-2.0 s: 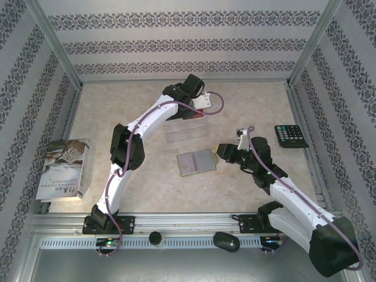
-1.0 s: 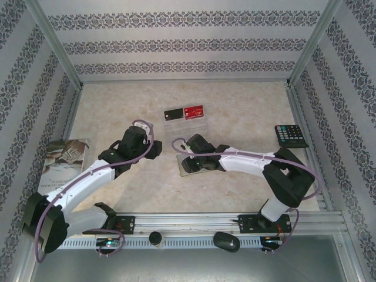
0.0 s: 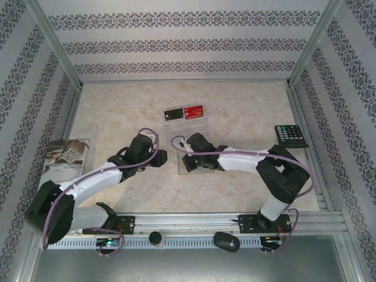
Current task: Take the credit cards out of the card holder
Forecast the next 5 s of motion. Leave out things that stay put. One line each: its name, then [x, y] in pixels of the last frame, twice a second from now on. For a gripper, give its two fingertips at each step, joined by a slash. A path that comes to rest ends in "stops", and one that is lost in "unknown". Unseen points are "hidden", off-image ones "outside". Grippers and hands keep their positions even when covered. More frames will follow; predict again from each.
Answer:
robot's left gripper: [157, 154]/[165, 155] [169, 161]/[175, 162] [175, 160]/[181, 161] [187, 159]/[193, 161] [198, 168]/[203, 169] [173, 150]/[180, 151] [169, 157]/[176, 158] [174, 158]/[180, 160] [180, 165]/[187, 167] [181, 163]/[188, 165] [177, 160]/[183, 162]
robot's right gripper: [185, 161]/[185, 161] [185, 160]/[186, 160] [205, 160]/[211, 160] [206, 156]/[212, 156] [207, 156]/[213, 156] [190, 165]/[195, 164] [202, 165]/[206, 165] [198, 158]/[205, 156] [205, 154]/[213, 151] [206, 164]/[211, 163] [208, 159]/[216, 158]

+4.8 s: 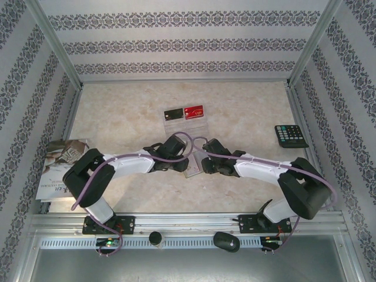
robot's left gripper: [178, 162]/[185, 164] [178, 164]/[183, 165] [185, 165]/[188, 166] [185, 166]/[189, 166] [184, 166]/[188, 167] [189, 162]/[193, 163] [189, 161]/[192, 162] [186, 159]/[189, 160] stops
robot's right gripper: [206, 165]/[212, 163] [206, 156]/[212, 155] [202, 155]/[208, 154] [201, 156]/[208, 155] [201, 157]/[207, 156] [201, 160]/[205, 160] [195, 163]/[199, 162] [191, 160]/[196, 160] [194, 150]/[201, 148] [199, 156]/[206, 154] [201, 153]/[208, 151]

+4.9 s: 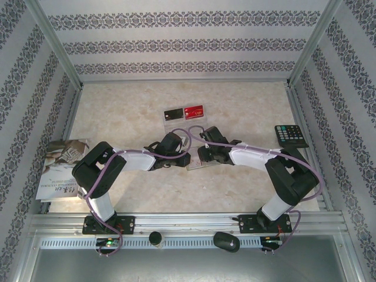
robot's right gripper: [202, 153]/[208, 152] [199, 153]/[206, 151] [199, 154]/[205, 152] [203, 153]/[210, 151] [202, 149]/[208, 147] [200, 152]/[208, 150] [199, 153]/[206, 151] [198, 154]/[205, 152] [203, 153]/[211, 151] [203, 150]/[205, 149] [201, 157]/[202, 157]

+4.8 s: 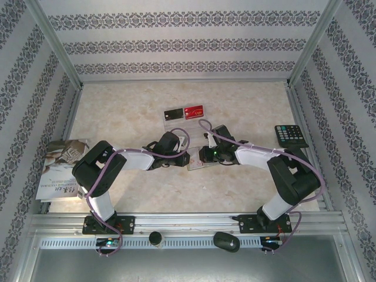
robot's right gripper: [200, 157]/[202, 157] [201, 156]/[202, 156] [198, 152]/[201, 153] [198, 149]/[200, 150] [198, 149]/[200, 150] [197, 150]/[198, 151] [200, 152]/[200, 152] [204, 153]/[206, 153] [200, 157]/[203, 157] stops

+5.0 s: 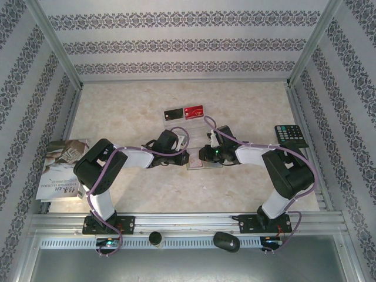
white and pink card: [196, 158] [199, 157] [206, 156] hidden [210, 142] [202, 136] hidden hidden hidden hidden hidden
clear acrylic card stand: [186, 125] [186, 125] [186, 125] [186, 125] [186, 125] [186, 125] [186, 125] [186, 125] [186, 125] [184, 127] [181, 132]
red VIP card: [194, 112] [194, 112] [194, 112] [194, 112] [194, 112] [194, 112] hidden [194, 112] [194, 112] [194, 117] [192, 122]
robot's left gripper: [187, 159]/[188, 159] [187, 159]/[188, 159] [186, 159]/[188, 159] [185, 159]/[188, 159] [180, 160]/[183, 161] [175, 149]/[179, 150] [151, 145]/[156, 144] [148, 128]/[152, 127] [149, 125]/[153, 124] [149, 128]/[154, 127] [146, 132]/[151, 130]
robot's right gripper: [199, 157]/[201, 157] [202, 156]/[202, 157] [212, 156]/[212, 156] [205, 155]/[207, 155] [209, 155]/[209, 155] [199, 140]/[199, 140] [190, 127]/[190, 127] [201, 94]/[201, 94] [208, 97]/[208, 96] [206, 115]/[206, 115] [206, 118]/[206, 117]

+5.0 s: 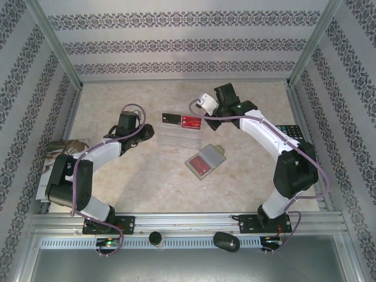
white and pink card: hidden [176, 127] [172, 127] [171, 129] [170, 130] stops
robot's left gripper: [146, 132]/[151, 130] [145, 136]/[149, 134] [143, 135]/[148, 134] [140, 136]/[145, 134] [140, 135]/[145, 134] [140, 136]/[145, 134] [140, 136]/[145, 134] [141, 136]/[146, 135] [141, 136]/[146, 134] [151, 143]/[156, 142] [178, 164]/[182, 164]
robot's right gripper: [206, 118]/[206, 118] [174, 125]/[174, 125] [169, 126]/[169, 126] [171, 129]/[171, 129] [171, 132]/[171, 132] [171, 132]/[171, 132] [170, 136]/[170, 135] [170, 131]/[170, 129] [168, 124]/[170, 120] [186, 137]/[191, 133] [209, 158]/[215, 157]

